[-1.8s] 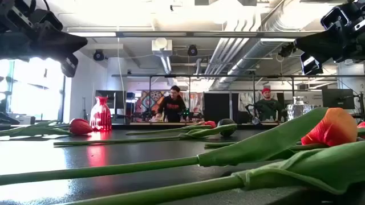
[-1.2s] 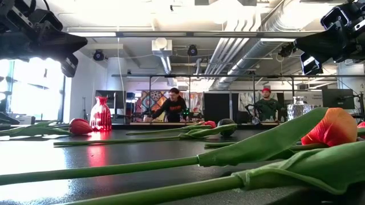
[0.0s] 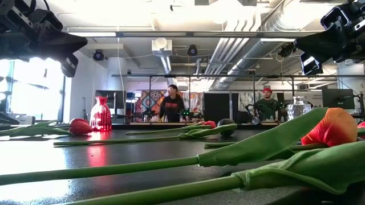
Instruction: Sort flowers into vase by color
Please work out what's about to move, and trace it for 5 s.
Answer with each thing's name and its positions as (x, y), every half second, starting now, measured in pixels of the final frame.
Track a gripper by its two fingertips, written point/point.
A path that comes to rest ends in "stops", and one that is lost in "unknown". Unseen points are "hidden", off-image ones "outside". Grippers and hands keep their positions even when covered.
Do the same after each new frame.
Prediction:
left gripper: (87, 40)/(87, 43) (87, 40)/(87, 43) (87, 40)/(87, 43) (87, 40)/(87, 43) (87, 40)/(87, 43) (88, 40)/(87, 42) (91, 38)/(91, 41) (100, 43)/(99, 46) (116, 57)/(114, 61) (133, 71)/(129, 77) (159, 97)/(154, 99)
right gripper: (294, 42)/(295, 44) (294, 42)/(295, 44) (294, 42)/(295, 44) (294, 42)/(295, 44) (293, 34)/(294, 37) (292, 29)/(292, 32) (286, 35)/(287, 38) (281, 43)/(281, 46) (275, 56)/(276, 60) (270, 68)/(271, 73) (270, 79)/(272, 86)

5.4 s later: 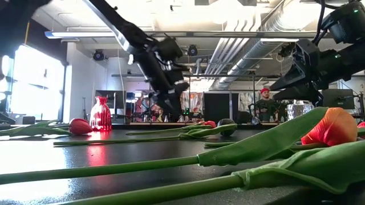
orange tulip: (181, 128) (181, 128) (186, 117) (193, 104) (235, 57) (246, 44) (251, 47) (276, 41) (298, 39) (300, 42) (296, 54)
left gripper: (179, 118)/(173, 116) (180, 130)/(175, 129) (183, 120)/(179, 119) (185, 105)/(182, 104) (235, 56)/(233, 59) (249, 43)/(247, 46) (246, 50)/(243, 54) (232, 80)/(227, 85) (225, 92)/(220, 97) (225, 90)/(220, 95) (224, 87)/(219, 93)
right gripper: (270, 88)/(273, 97) (270, 89)/(273, 98) (269, 85)/(272, 95) (267, 80)/(271, 91) (268, 42)/(267, 54) (250, 26)/(253, 39) (246, 37)/(248, 42) (269, 40)/(271, 42) (292, 32)/(294, 35) (293, 33)/(296, 35) (290, 48)/(293, 50)

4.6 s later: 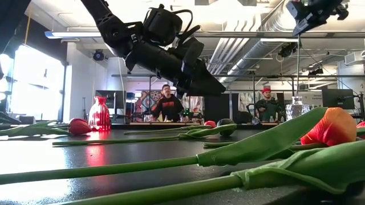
orange tulip: (299, 43) (295, 57) (292, 69) (288, 74) stops
left gripper: (226, 89)/(220, 95) (224, 87)/(219, 93) (220, 88)/(215, 94) (210, 100)/(205, 104) (208, 103)/(203, 107) (209, 106)/(204, 109) (205, 109)/(201, 112) (197, 113)/(192, 116) (188, 118)/(182, 119) (188, 116)/(182, 118) (189, 115)/(183, 117)
right gripper: (293, 34)/(295, 36) (290, 52)/(292, 53) (287, 65)/(292, 66) (286, 55)/(297, 58) (286, 41)/(295, 49) (271, 58)/(277, 68) (257, 78)/(263, 86) (250, 93)/(257, 100) (247, 102)/(254, 109) (257, 107)/(263, 115) (265, 114)/(272, 121)

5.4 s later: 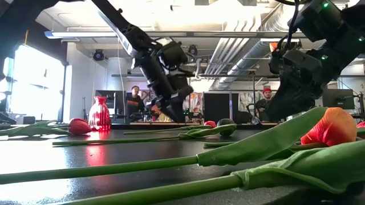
red tulip: (178, 129) (178, 129) (179, 128) (194, 110) (206, 79) (214, 55) (215, 49) (215, 48) (218, 52) (221, 57) (229, 61)
left gripper: (185, 122)/(179, 122) (182, 131)/(177, 131) (181, 129)/(179, 129) (196, 110)/(194, 111) (207, 79)/(205, 82) (217, 54)/(216, 57) (220, 45)/(219, 48) (221, 42)/(219, 46) (217, 57)/(214, 62) (210, 73)/(205, 79) (198, 80)/(192, 86)
right gripper: (265, 114)/(271, 121) (263, 112)/(269, 120) (255, 105)/(263, 118) (256, 100)/(263, 110) (255, 73)/(260, 82) (242, 46)/(244, 59) (232, 27)/(232, 40) (226, 25)/(226, 37) (224, 33)/(225, 40) (225, 41)/(227, 45) (232, 48)/(233, 51)

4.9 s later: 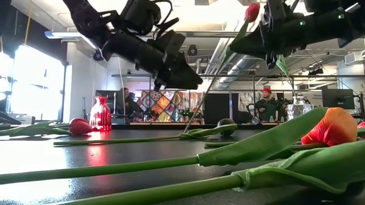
red tulip: (225, 61) (237, 59) (262, 44) (288, 33) (291, 39) (278, 34) (250, 22) hidden hidden hidden hidden
left gripper: (203, 81)/(197, 88) (189, 74)/(183, 79) (190, 40)/(186, 47) (193, 8)/(191, 17) (195, 7)/(192, 16) (195, 13)/(192, 22) (205, 15)/(203, 26) (213, 13)/(211, 25) (215, 16)/(212, 27) (217, 19)/(214, 28) (216, 20)/(213, 30)
right gripper: (229, 46)/(230, 50) (239, 45)/(241, 49) (262, 29)/(264, 32) (285, 19)/(287, 21) (288, 27)/(291, 29) (277, 23)/(279, 24) (249, 11)/(251, 13) outside outside outside outside

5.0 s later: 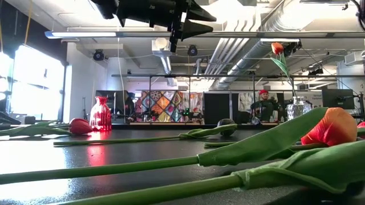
red tulip: (308, 136) (308, 136) (308, 136) (308, 136) (308, 136) (308, 136) (308, 136) (304, 134) (297, 90) (254, 26) hidden
left gripper: (216, 20)/(213, 30) (217, 19)/(213, 29) (216, 27)/(211, 38) (238, 35)/(233, 48) (286, 81)/(277, 91) (305, 104)/(292, 114) (307, 127)/(291, 134) (302, 133)/(296, 136) (293, 87)/(289, 91) (258, 23)/(256, 26) outside

